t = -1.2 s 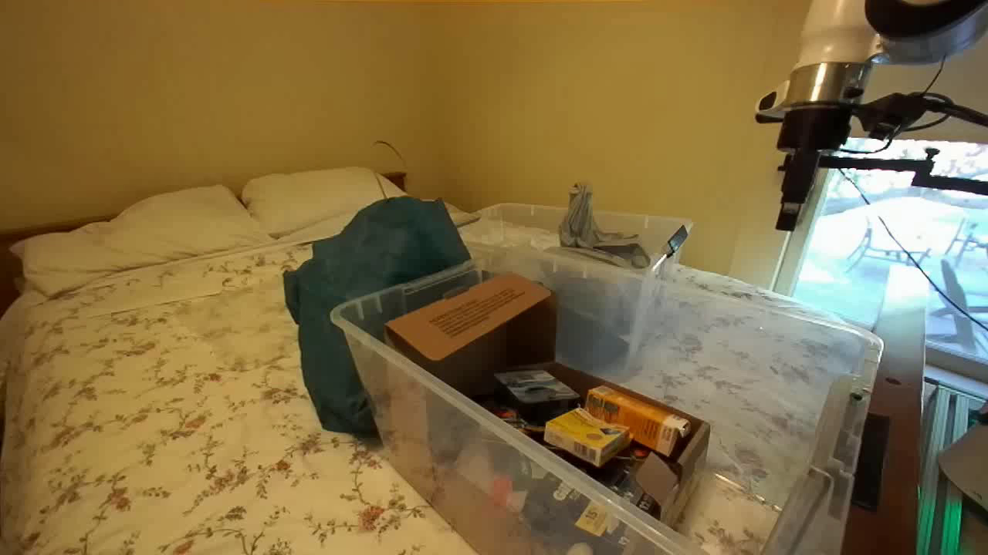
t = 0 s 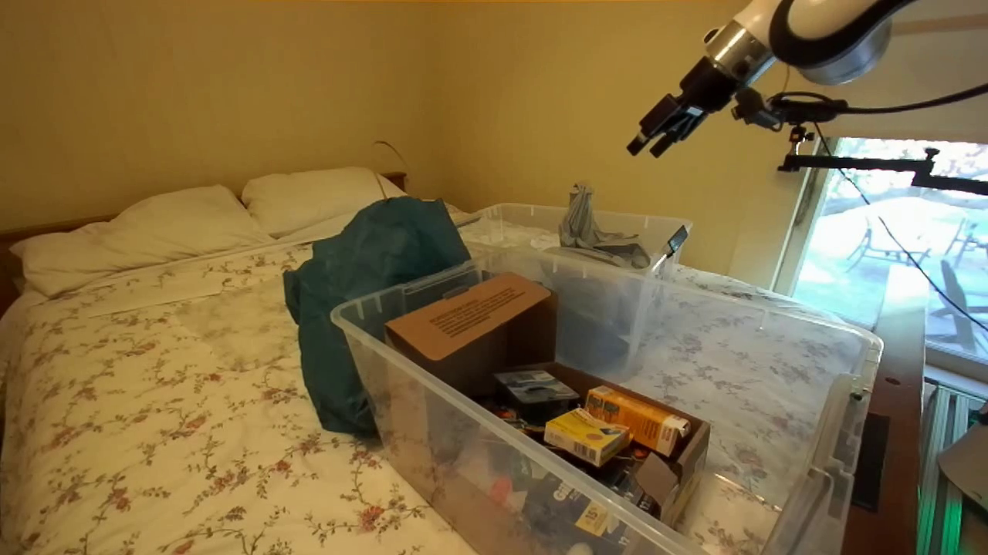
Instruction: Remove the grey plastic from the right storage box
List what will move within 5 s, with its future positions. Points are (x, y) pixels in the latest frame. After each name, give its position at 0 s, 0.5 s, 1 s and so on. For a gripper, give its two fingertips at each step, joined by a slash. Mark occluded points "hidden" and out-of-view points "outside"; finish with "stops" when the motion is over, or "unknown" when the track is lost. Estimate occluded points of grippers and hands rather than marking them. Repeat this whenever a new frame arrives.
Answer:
grey plastic bag: (597, 284) (597, 284) (597, 284) (597, 284) (597, 284) (597, 284) (597, 284) (597, 284) (596, 266) (593, 242) (578, 196)
gripper: (652, 155)/(631, 153) (635, 151)/(607, 156) (632, 158)/(604, 162) (607, 178)/(577, 183) (589, 190)/(558, 197) (593, 191)/(563, 199) (597, 204)/(570, 211) (582, 211)/(571, 213) (576, 198)/(575, 198) (578, 149)/(577, 148) (581, 97)/(580, 97)

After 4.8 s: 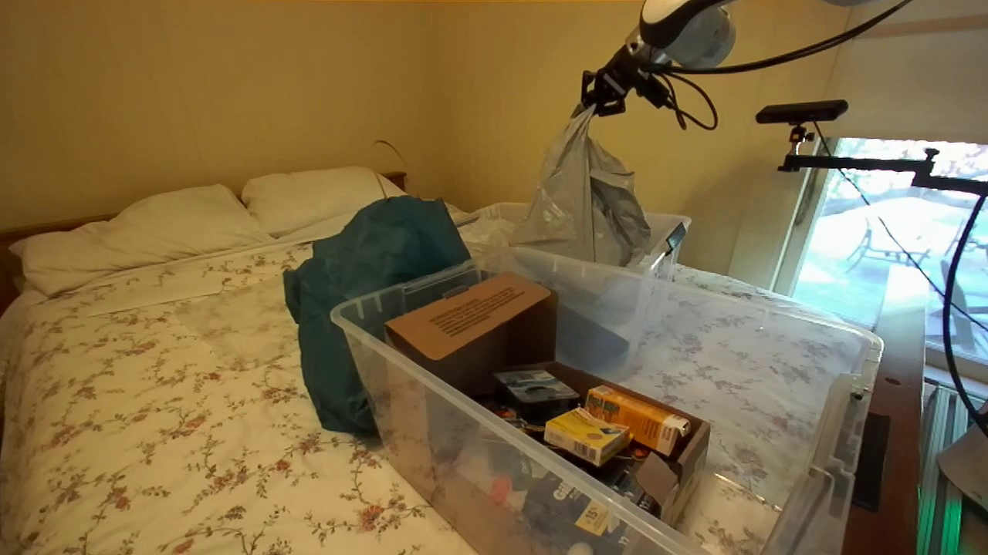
grey plastic bag: (584, 213) (570, 173) (574, 173) (584, 149) (594, 125) (585, 122) (571, 140) (598, 139) (615, 141) (619, 185) (598, 226)
gripper: (578, 121)/(578, 121) (583, 74)/(583, 73) (582, 73)/(582, 73) (604, 31)/(604, 31) outside (588, 22)/(588, 21) (589, 45)/(589, 45) (615, 50)/(614, 49) (629, 43)/(629, 43) (618, 103)/(618, 102) (614, 146)/(614, 146)

